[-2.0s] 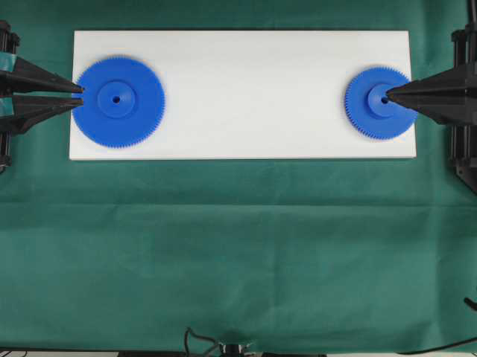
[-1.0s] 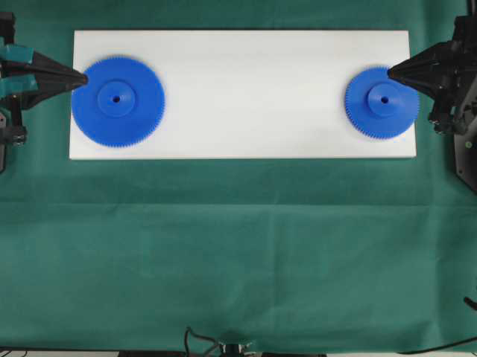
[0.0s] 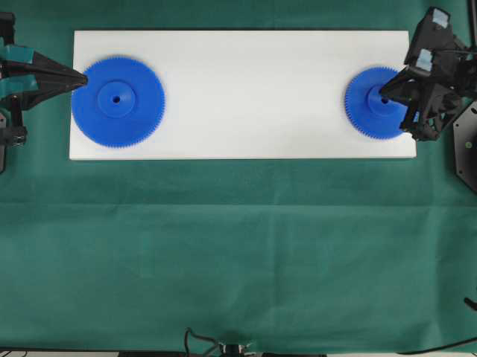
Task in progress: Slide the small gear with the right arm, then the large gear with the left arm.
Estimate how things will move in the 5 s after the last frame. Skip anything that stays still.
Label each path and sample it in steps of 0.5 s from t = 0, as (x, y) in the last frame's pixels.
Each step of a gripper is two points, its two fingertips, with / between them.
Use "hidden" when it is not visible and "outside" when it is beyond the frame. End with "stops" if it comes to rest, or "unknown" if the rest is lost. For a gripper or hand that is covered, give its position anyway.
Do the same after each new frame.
small blue gear: (382, 103) (382, 103) (378, 101) (364, 97) (311, 94) (231, 98) (200, 100) (197, 100) (207, 102) (275, 94) (352, 99)
right gripper: (380, 91)/(379, 94) (380, 95)/(379, 98) (378, 95)/(377, 98) (364, 91)/(364, 94) (309, 88)/(308, 92) (228, 92)/(227, 96) (197, 94)/(196, 98) (194, 95)/(194, 98) (204, 95)/(204, 99) (271, 87)/(271, 91) (351, 93)/(350, 96)

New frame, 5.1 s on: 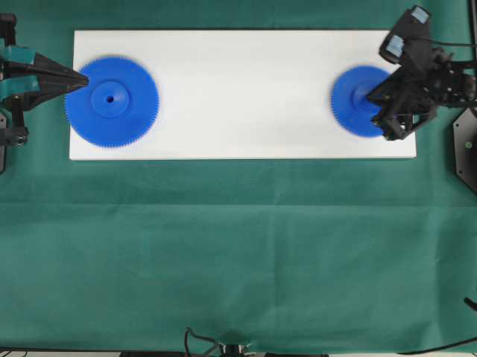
small blue gear: (367, 101) (386, 93) (383, 91) (381, 91) stops
left gripper: (88, 79)/(88, 83) (88, 79)/(88, 83) (88, 79)/(88, 83) (88, 79)/(88, 83) (88, 78)/(88, 82) (89, 78)/(89, 81) (101, 84)/(101, 88) (110, 91)/(110, 95) (111, 95)/(111, 98) (113, 93)/(113, 97) (113, 97)/(113, 101)
right gripper: (367, 95)/(366, 98) (386, 87)/(385, 90) (382, 86)/(382, 89) (380, 86)/(380, 89) (375, 73)/(374, 76) (372, 40)/(372, 43) (369, 35)/(369, 38) stops

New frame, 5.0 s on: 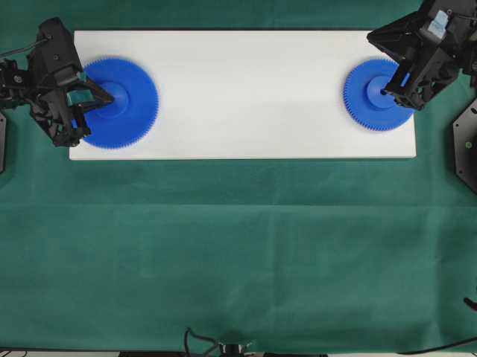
small blue gear: (380, 94) (380, 94) (380, 94) (380, 94) (389, 96) (395, 97) stops
large blue gear: (113, 103) (114, 104) (181, 94) (249, 83) (297, 89) (312, 97) (312, 97) (312, 97) (270, 95) (189, 95) (120, 97)
left gripper: (113, 97)/(113, 101) (116, 99)/(116, 103) (185, 88)/(185, 92) (253, 77)/(253, 80) (302, 83)/(302, 87) (316, 91)/(316, 95) (316, 91)/(316, 95) (316, 91)/(316, 94) (274, 89)/(274, 93) (192, 90)/(192, 94) (122, 92)/(122, 96)
right gripper: (367, 35)/(367, 39) (365, 37)/(365, 41) (364, 39)/(364, 42) (363, 40)/(363, 44) (362, 42)/(362, 45) (361, 43)/(361, 47) (359, 44)/(359, 48) (359, 44)/(359, 48) (359, 45)/(359, 49) (354, 49)/(354, 53) (345, 54)/(345, 57)

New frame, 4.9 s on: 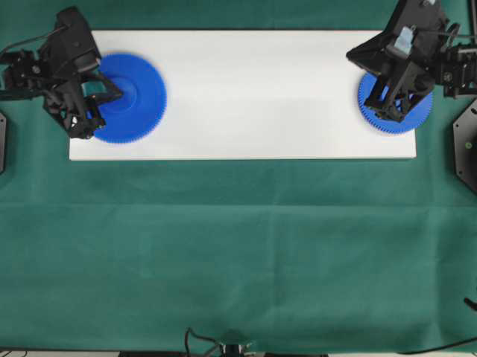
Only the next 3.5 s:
left gripper: (122, 92)/(122, 96) (120, 92)/(120, 96) (119, 92)/(119, 96) (118, 81)/(118, 85) (116, 74)/(116, 78) (115, 75)/(115, 79) (116, 79)/(116, 83) (117, 83)/(117, 86)
right gripper: (347, 54)/(347, 57) (341, 54)/(341, 58) (341, 54)/(341, 58) (341, 54)/(341, 58) (341, 54)/(341, 58) (340, 57)/(340, 61) (339, 63)/(339, 66) (338, 68)/(338, 72)

